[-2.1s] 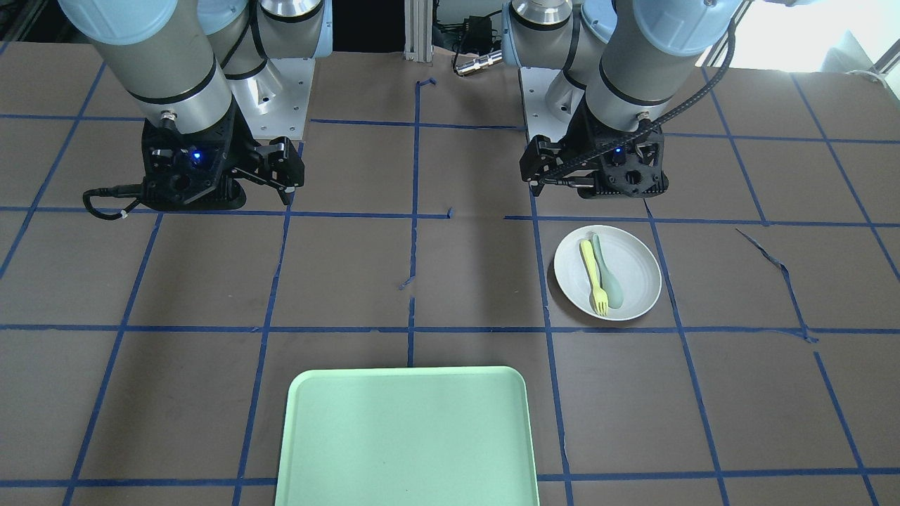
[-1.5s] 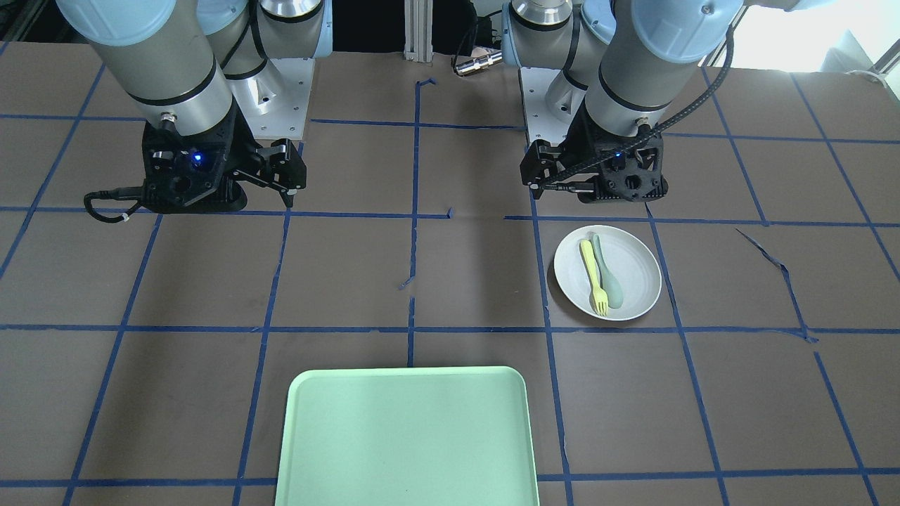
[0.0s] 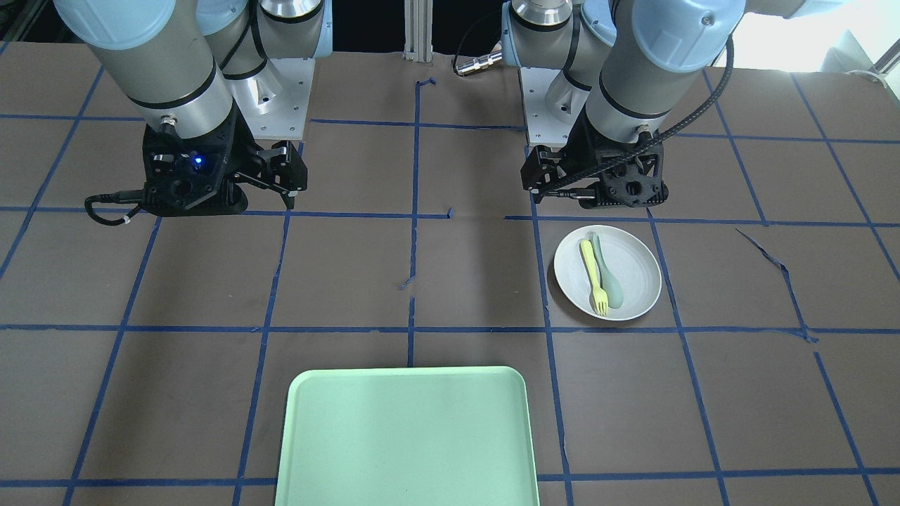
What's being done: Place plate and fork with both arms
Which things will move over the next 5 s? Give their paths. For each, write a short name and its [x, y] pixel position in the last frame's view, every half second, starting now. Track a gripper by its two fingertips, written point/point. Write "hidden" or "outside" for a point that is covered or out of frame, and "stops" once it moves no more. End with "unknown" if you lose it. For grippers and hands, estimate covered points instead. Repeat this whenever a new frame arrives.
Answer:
white round plate: [607, 273] [607, 273] [607, 273] [607, 273] [607, 273] [610, 275] [617, 282] [600, 317] [533, 369] [432, 433] [415, 439]
yellow plastic fork: [593, 277] [593, 277] [593, 277] [593, 277] [593, 277] [596, 279] [603, 286] [587, 322] [521, 374] [421, 438] [405, 444]
pale green spoon: [606, 273] [606, 273] [606, 273] [606, 273] [606, 273] [609, 275] [617, 281] [601, 312] [536, 362] [437, 425] [422, 432]
robot's left gripper: [599, 195]/[538, 199] [606, 198]/[545, 202] [666, 235]/[612, 238] [697, 254]/[655, 254] [671, 260]/[641, 260] [652, 263]/[641, 263] [661, 271]/[659, 271] [669, 291]/[667, 291] [570, 361]/[568, 361] [492, 419]/[490, 420] [458, 431]/[456, 431]

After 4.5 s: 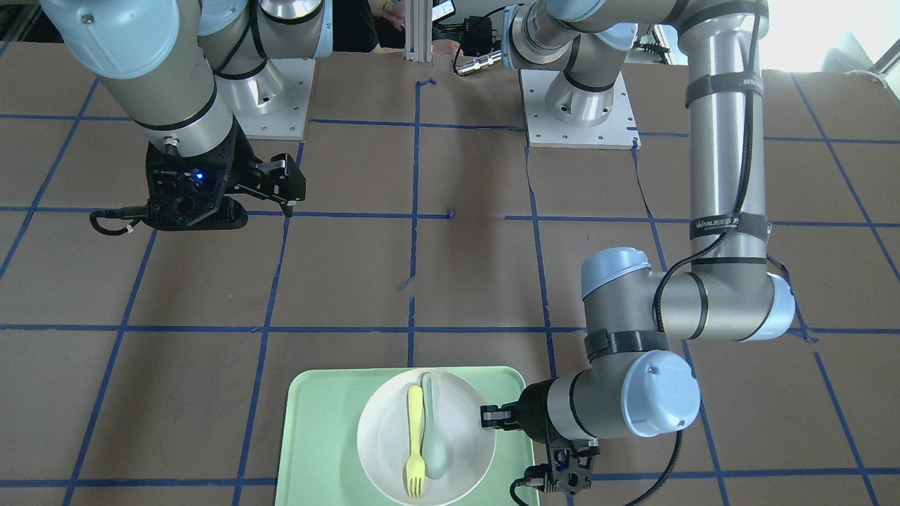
white round plate: [426, 437] [414, 439] [403, 441] stops
yellow plastic fork: [415, 441] [404, 444] [393, 447] [385, 450] [385, 450] [385, 450] [385, 450] [382, 453] [374, 457] [354, 461] [338, 461]
pale green spoon: [432, 429] [421, 432] [411, 436] stops
robot's left gripper: [490, 420]/[487, 420] [457, 432]/[455, 432] [486, 442]/[450, 439] [604, 393]/[546, 388] [661, 348]/[601, 342] [671, 332]/[612, 327] [672, 325]/[614, 321] stops
robot's right gripper: [288, 211]/[218, 214] [289, 215]/[220, 217] [293, 261]/[222, 266] [340, 362]/[279, 365] [378, 428]/[355, 429] [394, 439]/[371, 440] [395, 438]/[371, 439] [395, 438]/[371, 439] [388, 440]/[377, 440] [380, 446]/[368, 446] [310, 458]/[298, 460]

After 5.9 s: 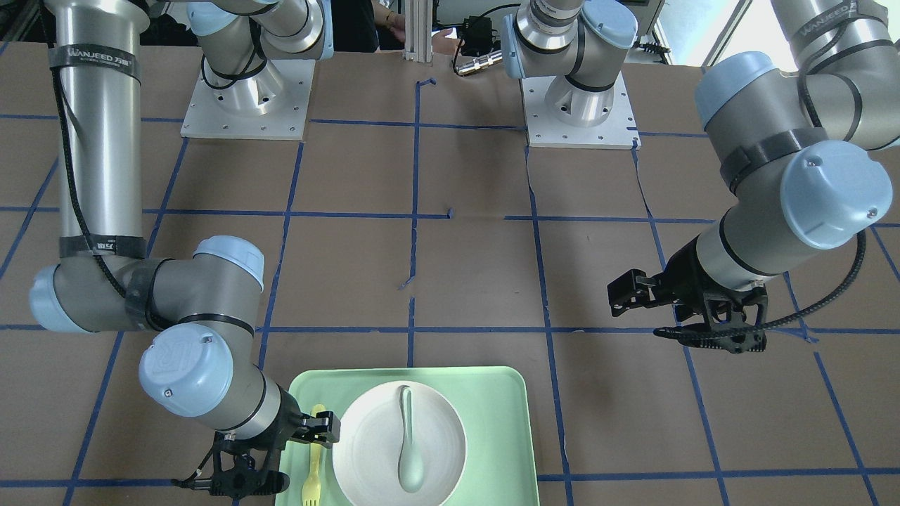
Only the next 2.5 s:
robot's left gripper: [674, 314]/[615, 310] [679, 303]/[617, 300] [665, 276]/[602, 281] [636, 241]/[571, 245] [641, 200]/[575, 204] [641, 194]/[575, 198]
robot's right gripper: [329, 440]/[289, 442] [292, 358]/[225, 359] [276, 242]/[204, 241] [287, 214]/[214, 211] stops

